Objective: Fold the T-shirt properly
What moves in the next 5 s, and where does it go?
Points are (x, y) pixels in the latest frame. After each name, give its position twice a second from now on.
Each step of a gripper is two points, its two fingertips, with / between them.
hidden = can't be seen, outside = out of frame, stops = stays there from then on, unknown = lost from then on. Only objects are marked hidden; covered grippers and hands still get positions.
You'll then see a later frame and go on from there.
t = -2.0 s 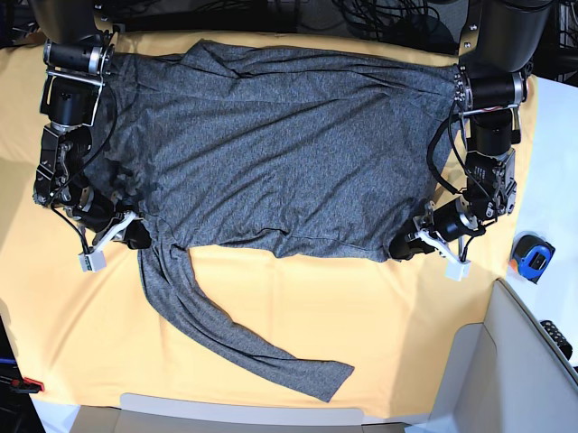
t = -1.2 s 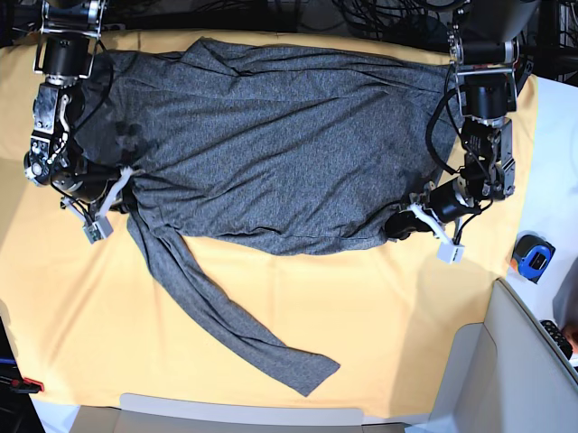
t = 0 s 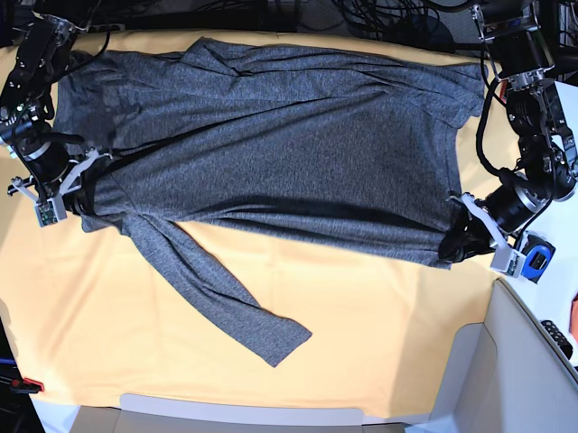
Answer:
grey long-sleeved T-shirt: (262, 161) (267, 162) (260, 150) (252, 138) (249, 133) (249, 133) (249, 133) (250, 133) (251, 133) (253, 129) (260, 122)
robot's left gripper: (442, 245)/(440, 244) (469, 260)/(468, 259) (469, 215)/(467, 215) (467, 165)/(465, 164) (467, 139)/(465, 139) (462, 132)/(452, 128) (478, 175)/(466, 169) (474, 180)/(463, 174) (474, 180)/(463, 174) (472, 180)/(460, 174) (462, 177)/(451, 171)
robot's right gripper: (87, 199)/(85, 199) (92, 202)/(89, 202) (97, 164)/(95, 165) (87, 111)/(85, 112) (97, 86)/(95, 86) (100, 98)/(72, 105) (88, 198)/(59, 201) (146, 204)/(122, 203) (188, 206)/(169, 208) (176, 204)/(175, 204) (229, 145)/(227, 146)

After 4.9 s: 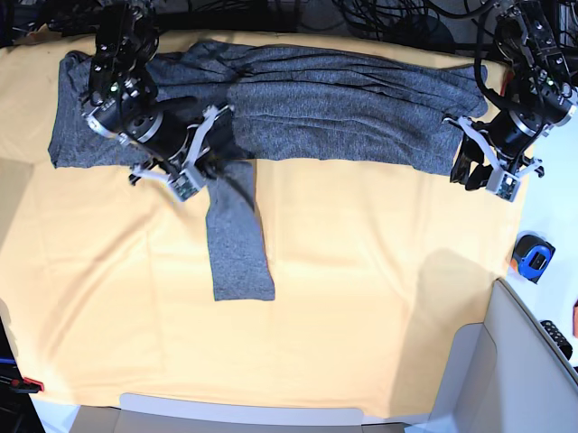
grey long-sleeved T-shirt: (259, 123) (262, 117) (262, 117) (262, 117) (262, 116) (263, 114) (263, 109) stops
robot's left gripper: (462, 177)/(451, 171) (462, 177)/(450, 170) (460, 177)/(448, 171) (460, 175)/(448, 168) (451, 177)/(440, 170) (442, 175)/(431, 168) (506, 200)/(494, 197) (525, 201)/(513, 199) (525, 200)/(513, 198) (524, 200)/(512, 198) (522, 156)/(502, 153)
robot's right gripper: (219, 161)/(218, 162) (267, 97)/(266, 98) (281, 90)/(260, 131) (255, 186)/(218, 197) (258, 219)/(228, 211) (261, 216)/(260, 216) (366, 174)/(365, 175) (411, 141)/(411, 141) (412, 117)/(412, 117) (432, 90)/(420, 126) (323, 229)/(278, 245)

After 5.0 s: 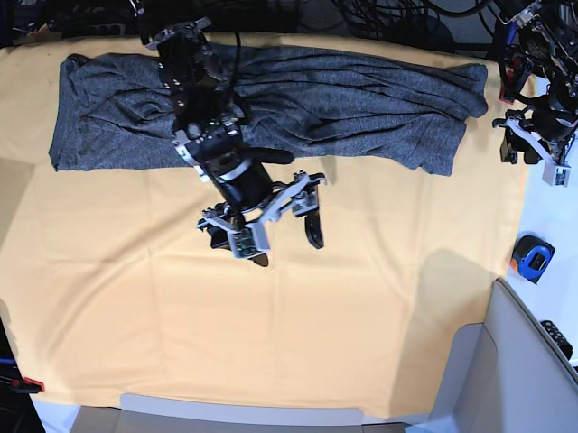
grey long-sleeved T-shirt: (263, 108) (263, 108) (263, 108) (263, 108) (263, 108) (263, 108) (262, 108) (259, 108) (244, 109) (219, 109) (198, 109)
robot's left gripper: (522, 156)/(502, 153) (489, 130)/(472, 128) (456, 131)/(441, 127) (482, 141)/(468, 139) (476, 136)/(458, 135) (450, 128)/(433, 126) (432, 127)/(416, 123) (424, 119)/(422, 119) (408, 147)/(405, 145) (272, 133)/(270, 129) (218, 122)/(216, 118)
robot's right gripper: (323, 229)/(278, 245) (210, 206)/(170, 207) (197, 195)/(158, 194) (198, 187)/(160, 185) (199, 186)/(161, 184) (199, 182)/(161, 180) (198, 182)/(161, 179) (197, 182)/(160, 179) (150, 177)/(115, 170) (46, 115)/(20, 95) (39, 107)/(14, 86)

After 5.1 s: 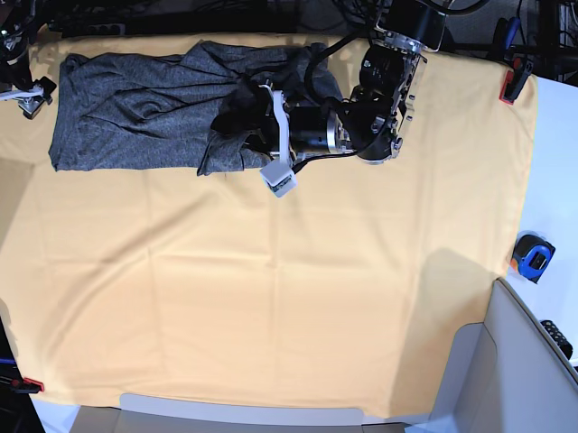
grey long-sleeved T-shirt: (198, 109) (198, 109) (199, 108) (200, 108) (199, 108) (199, 108) (199, 108) (198, 108) (197, 108) (189, 107) (182, 105)
robot's left gripper: (219, 125)/(218, 122) (225, 134)/(215, 111) (313, 179)/(307, 169) (347, 130)/(342, 124) (315, 137)/(305, 122) (302, 126)/(293, 114) (308, 132)/(301, 124) (320, 137)/(312, 128) (309, 135)/(302, 127) (295, 135)/(294, 134) (256, 102)/(256, 100)
robot's right gripper: (39, 107)/(14, 86) (47, 110)/(21, 89) (52, 103)/(28, 82) (62, 118)/(38, 97) stops

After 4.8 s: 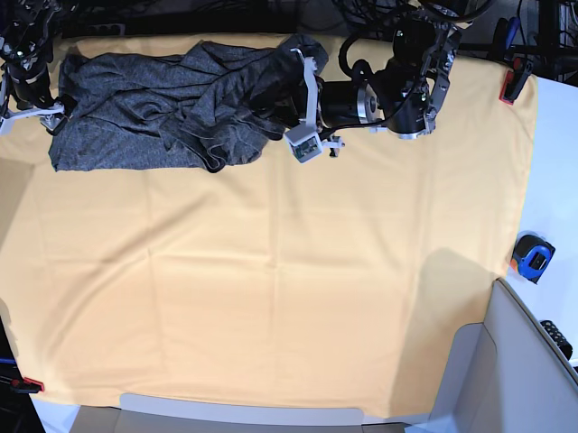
grey long-sleeved T-shirt: (181, 105) (185, 106) (190, 108) (195, 109) stops
robot's left gripper: (255, 100)/(254, 98) (275, 123)/(274, 121) (327, 148)/(317, 137) (335, 139)/(325, 130) (355, 151)/(344, 143) (349, 155)/(338, 146) (338, 150)/(327, 141) (334, 145)/(333, 143) (334, 155)/(333, 154) (342, 155)/(329, 142) (337, 155)/(325, 144)

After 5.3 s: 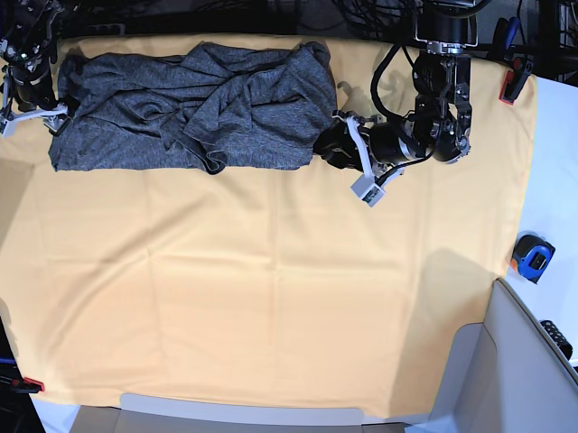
grey long-sleeved T-shirt: (195, 109) (197, 109) (194, 109) (188, 108) (186, 107) (186, 105) (186, 104) (189, 101) (192, 100) (195, 100) (215, 97)
robot's left gripper: (328, 154)/(315, 143) (329, 165)/(328, 163) (282, 113)/(281, 112) (222, 79)/(222, 77) (174, 58)/(174, 56) (151, 36)/(152, 33) (149, 51)/(155, 27) (211, 114)/(210, 90) (212, 115)/(210, 92) (213, 116)/(211, 92) (316, 153)/(309, 139)
robot's right gripper: (70, 122)/(44, 102) (70, 122)/(44, 102) (70, 122)/(45, 102) (67, 127)/(42, 106) (67, 127)/(42, 107) (67, 127)/(43, 107) (67, 127)/(43, 107) (90, 119)/(58, 115) (113, 122)/(84, 119) (119, 118)/(99, 116) (174, 129)/(171, 130)

